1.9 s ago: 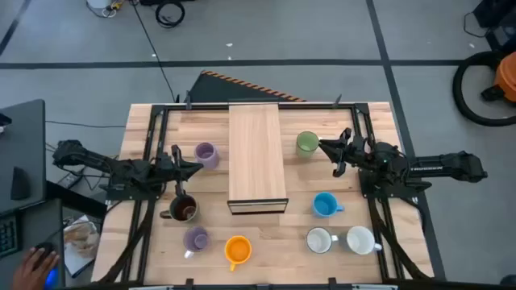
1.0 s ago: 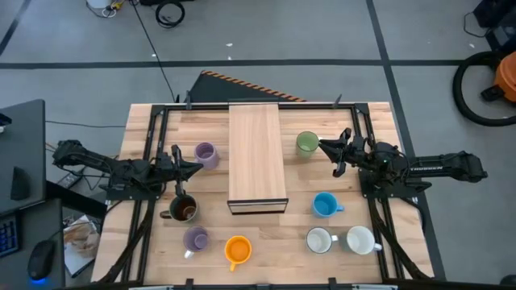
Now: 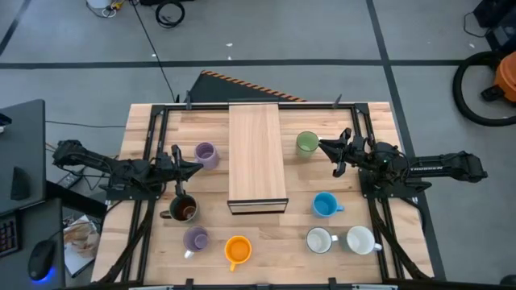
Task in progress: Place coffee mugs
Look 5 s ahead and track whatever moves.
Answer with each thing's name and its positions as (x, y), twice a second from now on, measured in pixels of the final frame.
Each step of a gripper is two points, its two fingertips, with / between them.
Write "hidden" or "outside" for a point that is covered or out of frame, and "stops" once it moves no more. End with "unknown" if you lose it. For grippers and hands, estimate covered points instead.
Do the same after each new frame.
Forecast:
lilac ribbed mug: (206, 156) (206, 156) (206, 156) (206, 156) (206, 156) (206, 156) (206, 156) (206, 156) (205, 155) (203, 143) hidden
robot's left gripper: (203, 165)/(203, 165) (203, 165)/(203, 165) (198, 163)/(198, 163) (202, 155)/(202, 155) (210, 149)/(210, 149) (207, 153)/(209, 155) (209, 153)/(213, 158) (210, 154)/(214, 160) (211, 156)/(212, 158) (208, 151)/(209, 152) (211, 123)/(211, 125)
robot's right gripper: (318, 144)/(319, 141) (318, 144)/(319, 140) (321, 142)/(321, 138) (320, 143)/(320, 140) (315, 142)/(315, 138) (313, 141)/(314, 136) (305, 142)/(306, 138) stops

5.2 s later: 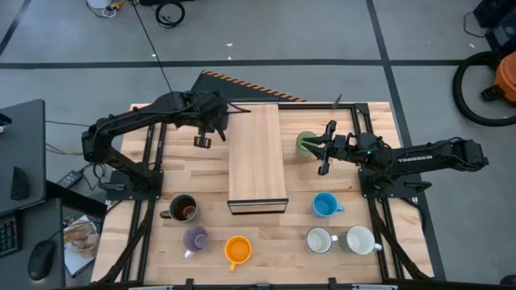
robot's left gripper: (218, 121)/(217, 123) (232, 116)/(231, 118) (235, 121)/(234, 122) (236, 120)/(235, 122) (236, 119)/(235, 121) (235, 114)/(233, 119) (238, 111)/(236, 118) (236, 108)/(235, 115) (239, 105)/(238, 113) (238, 101)/(237, 111) (226, 131)/(227, 142)

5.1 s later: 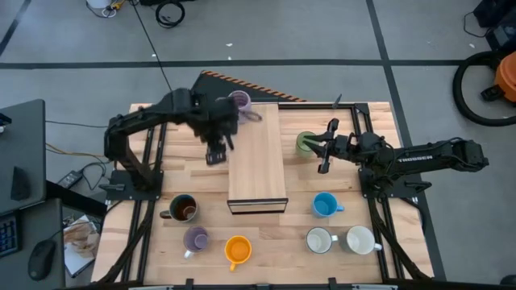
dark green mug: (183, 209) (183, 209) (183, 209) hidden hidden hidden hidden hidden (193, 155) (202, 129) (223, 126)
robot's left gripper: (224, 143)/(225, 153) (208, 171)/(211, 182) (191, 204)/(196, 210) (191, 214)/(198, 220) (193, 215)/(200, 221) (191, 214)/(197, 220) (191, 214)/(194, 217) (197, 204)/(197, 206) (202, 164)/(202, 166) (216, 138)/(217, 139) (232, 137)/(233, 138)
robot's right gripper: (303, 141)/(304, 136) (303, 139)/(304, 134) (302, 141)/(303, 136) (302, 146)/(302, 141) (301, 151)/(301, 146) stops

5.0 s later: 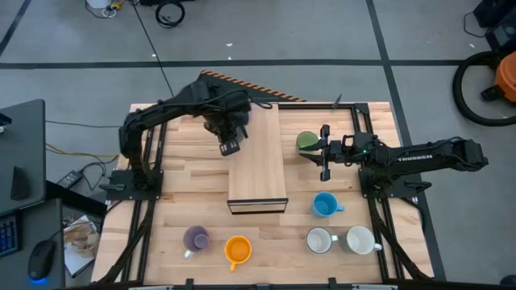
dark green mug: (223, 126) (231, 125) (231, 124) (233, 124) stops
robot's left gripper: (232, 137)/(233, 138) (236, 135)/(236, 136) (236, 133)/(237, 135) (237, 133)/(238, 136) (238, 129)/(239, 135) (240, 128)/(241, 134) (242, 131)/(242, 137) (244, 130)/(245, 136) (245, 132)/(244, 137) (244, 130)/(244, 137) (245, 122)/(246, 131)

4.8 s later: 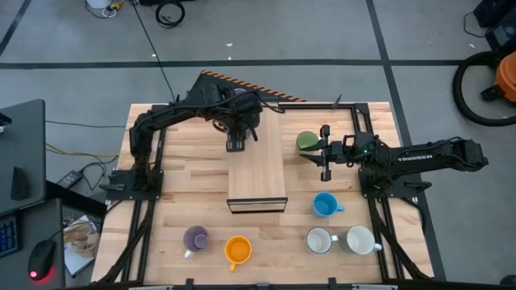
robot's left gripper: (243, 125)/(243, 134) (244, 142)/(244, 151) (234, 192)/(235, 200) (210, 219)/(215, 225) (207, 240)/(214, 243) (204, 239)/(211, 242) (205, 239)/(212, 242) (205, 238)/(205, 238) (196, 212)/(196, 212) (206, 189)/(206, 189) (220, 169)/(220, 170)
robot's right gripper: (299, 154)/(299, 149) (299, 154)/(299, 150) (300, 153)/(300, 148) (302, 145)/(302, 141) (304, 139)/(305, 134) (304, 140)/(305, 135) (304, 140)/(304, 136) (304, 140)/(304, 136) (302, 146)/(302, 142) (300, 155)/(300, 151) (299, 161)/(299, 157)

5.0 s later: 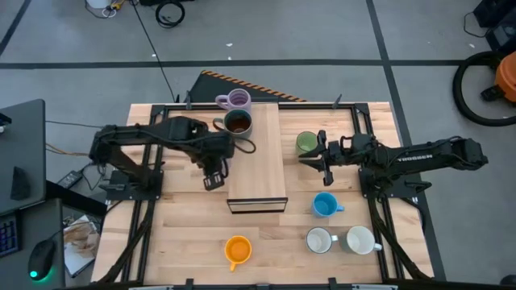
robot's left gripper: (220, 169)/(220, 170) (232, 167)/(232, 168) (239, 162)/(239, 162) (240, 165)/(240, 165) (239, 159)/(240, 162) (239, 160)/(240, 165) (241, 154)/(243, 160) (252, 176)/(252, 182) (248, 220)/(249, 226) (249, 246)/(252, 250) (244, 249)/(249, 251)
robot's right gripper: (299, 161)/(299, 157) (299, 162)/(298, 158) (299, 161)/(298, 157) (299, 161)/(298, 156) (298, 161)/(298, 157) (298, 161)/(298, 157) (298, 161)/(298, 156) (299, 158)/(298, 154) (299, 150)/(300, 145) (301, 142)/(302, 137) (301, 148)/(301, 143)

